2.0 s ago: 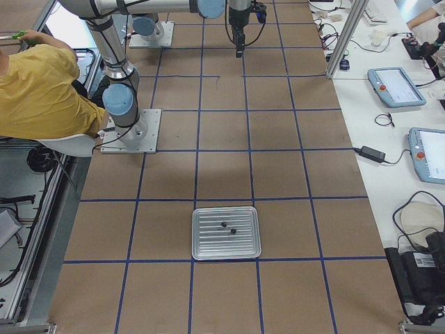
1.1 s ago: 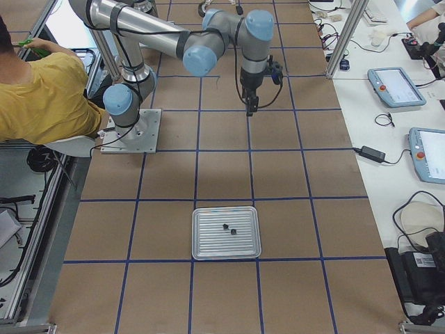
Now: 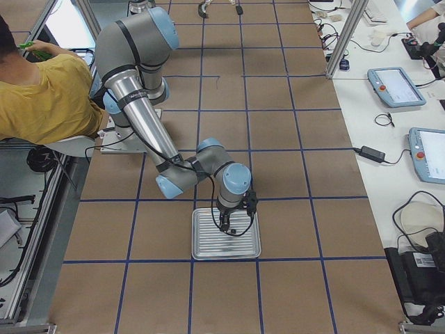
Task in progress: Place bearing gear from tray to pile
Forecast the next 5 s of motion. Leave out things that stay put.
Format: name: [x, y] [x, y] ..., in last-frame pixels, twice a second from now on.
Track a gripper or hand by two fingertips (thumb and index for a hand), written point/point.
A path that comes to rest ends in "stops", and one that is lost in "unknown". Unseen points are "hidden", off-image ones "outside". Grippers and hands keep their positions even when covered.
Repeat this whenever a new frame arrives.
small black bearing gear: hidden hidden hidden hidden hidden hidden hidden [252, 145] [245, 119] [236, 90] [229, 66]
hand on the left: [26, 49]/[28, 43] [26, 50]/[27, 44] [26, 49]/[27, 44] [25, 47]/[25, 42] [25, 44]/[24, 40] [20, 35]/[18, 35] [12, 29]/[10, 33] [2, 29]/[2, 35] outside outside outside
robot's right gripper: [223, 205]/[222, 227] [223, 212]/[226, 234] [222, 217]/[230, 236] [222, 219]/[229, 235] [222, 223]/[227, 233] [222, 225]/[224, 230] [232, 208]/[234, 212] [250, 152]/[252, 155] [241, 98]/[242, 101] [228, 67]/[228, 67] [229, 65]/[229, 65]

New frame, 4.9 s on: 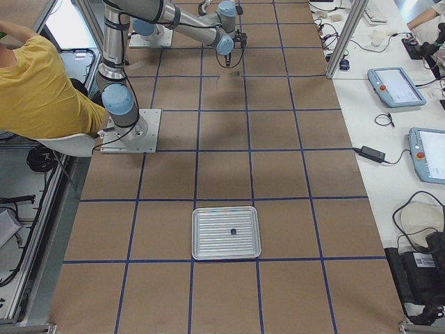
small black bearing gear: [229, 66] hidden hidden hidden [238, 69] stops
small black bearing gear: [234, 231] [234, 231] [234, 231] [234, 231] [234, 231] hidden hidden hidden hidden hidden [242, 149]
robot's left gripper: outside outside outside/[239, 5] [237, 16]/[245, 24] [237, 40]/[248, 47] [235, 55]/[246, 62] [234, 61]/[245, 69] [236, 65]/[242, 70] [239, 67]/[241, 68] [241, 66]/[241, 66] [243, 63]/[243, 64]
robot's right gripper: [228, 66]/[228, 66] [242, 69]/[243, 73] [249, 117]/[252, 132] [241, 194]/[247, 214] [234, 217]/[241, 238] [230, 221]/[237, 241] [231, 225]/[235, 239] [232, 228]/[234, 234] [243, 199]/[245, 204] [245, 157]/[246, 161] [240, 148]/[242, 153]

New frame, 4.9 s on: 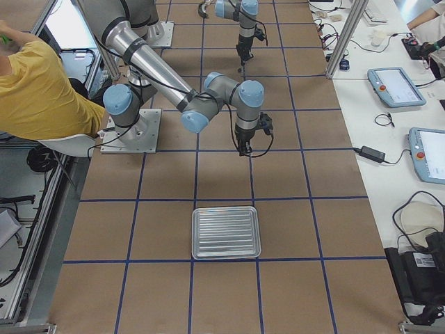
small black bearing gear: [239, 70] hidden hidden hidden hidden [253, 19] hidden hidden hidden hidden hidden
small black bearing gear: [243, 154] [236, 126] [232, 118] [228, 111] [225, 94] [222, 78] [220, 65] [232, 70] stops
hand on the left: [1, 32]/[3, 40] [0, 32]/[2, 39] [1, 33]/[1, 34] [2, 33]/[0, 28] [39, 39]/[40, 35] [72, 45]/[78, 41] outside outside outside outside outside
robot's left gripper: [243, 64]/[243, 64] [241, 62]/[245, 68] [238, 64]/[243, 72] [240, 69]/[240, 71] [248, 53]/[249, 55] [252, 18]/[253, 19] outside outside outside outside/[226, 1] outside/[239, 7]
robot's right gripper: [241, 151]/[243, 155] [235, 125]/[236, 129] [230, 110]/[230, 114] [227, 108]/[227, 112] [227, 99]/[227, 103] [223, 76]/[222, 79] [221, 62]/[220, 65] [232, 65]/[231, 70] [248, 62]/[247, 73] [243, 58]/[243, 71] [239, 26]/[239, 41]

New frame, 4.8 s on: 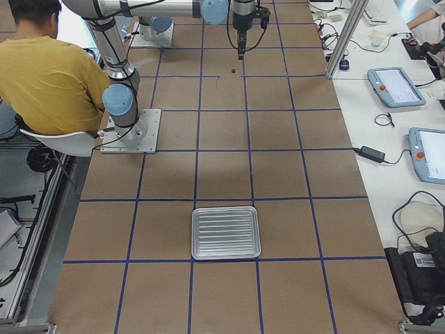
robot's left gripper: outside/[232, 2] [244, 10]/[246, 18] [245, 36]/[245, 44] [241, 54]/[241, 63] [235, 62]/[235, 72] [234, 66]/[234, 73] [234, 69]/[234, 71] [241, 55]/[242, 57] [249, 19]/[249, 22] [238, 1]/[238, 4] outside/[228, 1]
robot's right gripper: [241, 38]/[241, 52] [234, 24]/[235, 38] [239, 34]/[240, 48] [239, 42]/[240, 56] [239, 49]/[239, 62] [239, 48]/[240, 61] [240, 49]/[242, 62] stops

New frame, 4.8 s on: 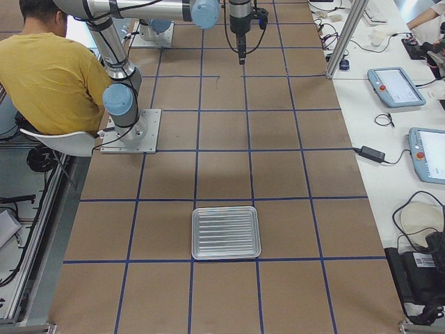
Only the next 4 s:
robot's left gripper: outside [226, 2]/[226, 4] [225, 4]/[225, 5] [225, 3]/[225, 7] outside/[231, 4] outside outside outside outside

